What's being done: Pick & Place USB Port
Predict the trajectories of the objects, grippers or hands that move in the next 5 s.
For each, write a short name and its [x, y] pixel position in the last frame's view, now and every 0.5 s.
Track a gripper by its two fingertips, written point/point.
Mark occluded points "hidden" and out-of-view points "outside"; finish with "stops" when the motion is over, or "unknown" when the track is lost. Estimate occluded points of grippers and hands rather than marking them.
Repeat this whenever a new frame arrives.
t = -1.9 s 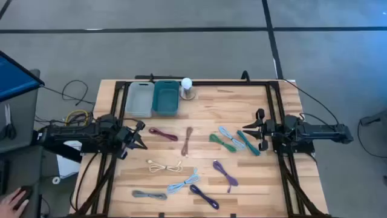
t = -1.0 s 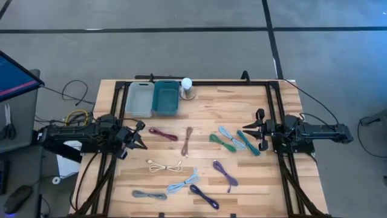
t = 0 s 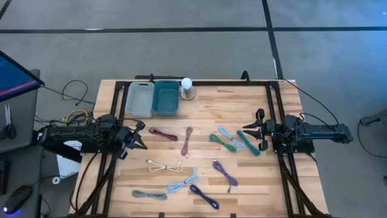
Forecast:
robot's right gripper: [243, 130]/[243, 127] [243, 130]/[243, 127] [243, 130]/[243, 127] [243, 130]/[243, 127] [243, 130]/[243, 127] [243, 130]/[243, 127] [243, 130]/[243, 127] [243, 130]/[243, 127] [244, 124]/[244, 121] [249, 118]/[250, 116] [244, 124]/[245, 122]

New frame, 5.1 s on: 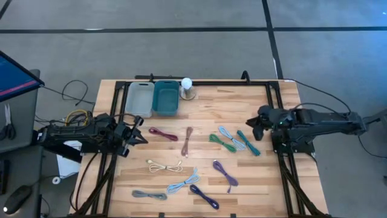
teal bundled USB cable: [249, 143] [249, 143] [249, 143] [249, 143] [250, 142] [251, 142] [244, 137] [232, 130] [220, 124] [210, 123] [201, 120]
robot's left gripper: [148, 143]/[148, 143] [148, 143]/[148, 143] [148, 143]/[148, 143] [148, 143]/[148, 143] [148, 143]/[148, 143] [148, 143]/[148, 143] [150, 144]/[150, 144] [150, 143]/[150, 143] [153, 135]/[153, 136] [163, 120]/[163, 123] [181, 113]/[181, 115]
robot's right gripper: [246, 122]/[247, 120] [254, 130]/[255, 128] [246, 135]/[248, 133] [245, 137]/[248, 133] [241, 140]/[244, 135] [241, 141]/[244, 137] [241, 138]/[241, 137] [229, 126]/[230, 126] [216, 122]/[216, 122] [207, 119]/[207, 119] [197, 119]/[197, 118]

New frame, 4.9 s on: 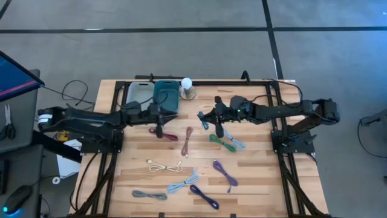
teal bundled USB cable: [203, 121] [192, 118] [187, 118] [187, 121] [195, 124] [197, 124] [191, 120] [183, 121] [180, 120] stops
robot's left gripper: [178, 113]/[179, 116] [184, 116]/[184, 119] [184, 116]/[184, 119] [184, 116]/[184, 119] [183, 109]/[184, 112] [176, 105]/[177, 110] [178, 112]/[178, 117] stops
robot's right gripper: [199, 118]/[199, 118] [188, 116]/[188, 115] [182, 116]/[182, 116] [183, 123]/[183, 123] [190, 123]/[190, 123] [193, 124]/[193, 124] [187, 120]/[187, 120] [178, 122]/[178, 121] [175, 120]/[175, 120] [175, 120]/[175, 120] [179, 124]/[179, 120]

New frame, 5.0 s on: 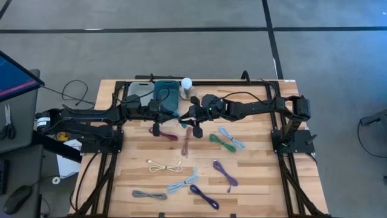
teal bundled USB cable: [180, 119] [163, 105] [158, 94] [162, 96] [166, 99] [168, 100] stops
robot's left gripper: [177, 114]/[177, 115] [164, 100]/[164, 101] [156, 90]/[157, 91] [163, 91]/[164, 92] [160, 82]/[165, 86] [166, 86]/[167, 92] [170, 101]/[170, 107] stops
robot's right gripper: [179, 124]/[179, 120] [190, 121]/[189, 117] [204, 122]/[203, 118] [213, 118]/[213, 114] [214, 116]/[215, 112] [215, 114]/[215, 110] [217, 113]/[217, 110] [237, 121]/[239, 116] [233, 133]/[237, 126] [231, 142]/[234, 135] [232, 141]/[233, 139]

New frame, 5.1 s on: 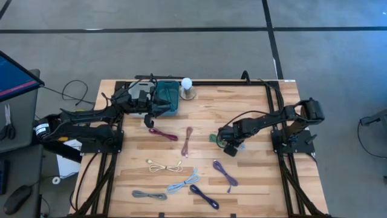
light blue bundled USB cable: [232, 138] [225, 128] [208, 116] [191, 113] [173, 111] [167, 108] [167, 109] [167, 109] [166, 108] [152, 101] [140, 90]
robot's left gripper: [171, 103]/[171, 108] [171, 103]/[171, 108] [171, 102]/[170, 107] [172, 105]/[171, 111] [172, 105]/[171, 113] [172, 105]/[171, 113] [172, 106]/[171, 113] [172, 108]/[171, 110] [169, 107]/[169, 107] [155, 100]/[155, 100] [143, 89]/[143, 89]
robot's right gripper: [232, 141]/[232, 140] [226, 129]/[226, 129] [210, 117]/[210, 117] [193, 117]/[193, 117] [176, 116]/[176, 116] [171, 107]/[171, 107] [173, 109]/[173, 109] [172, 110]/[172, 110] [174, 113]/[174, 110] [186, 112]/[186, 109] [215, 111]/[216, 107]

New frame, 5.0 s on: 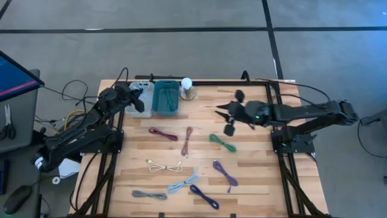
light blue bundled USB cable: [140, 90] [140, 92] [140, 99] stops
green bundled USB cable: [223, 143] [223, 143] [223, 143] [223, 143] [223, 143] [223, 143] [223, 143] [223, 143] [222, 143] [218, 136] [211, 124]
robot's left gripper: [143, 89]/[143, 89] [141, 94]/[141, 94] [142, 92]/[145, 93] [160, 96]/[161, 100] [166, 110]/[165, 114] [166, 118]/[164, 123] stops
robot's right gripper: [215, 111]/[216, 107] [227, 110]/[229, 107] [227, 111]/[229, 107] [227, 113]/[228, 109] [234, 124]/[237, 118] [233, 135]/[236, 128] [231, 155]/[233, 149] [229, 153]/[231, 146] [229, 149]/[230, 146] [225, 143]/[225, 143] [218, 129]/[218, 129]

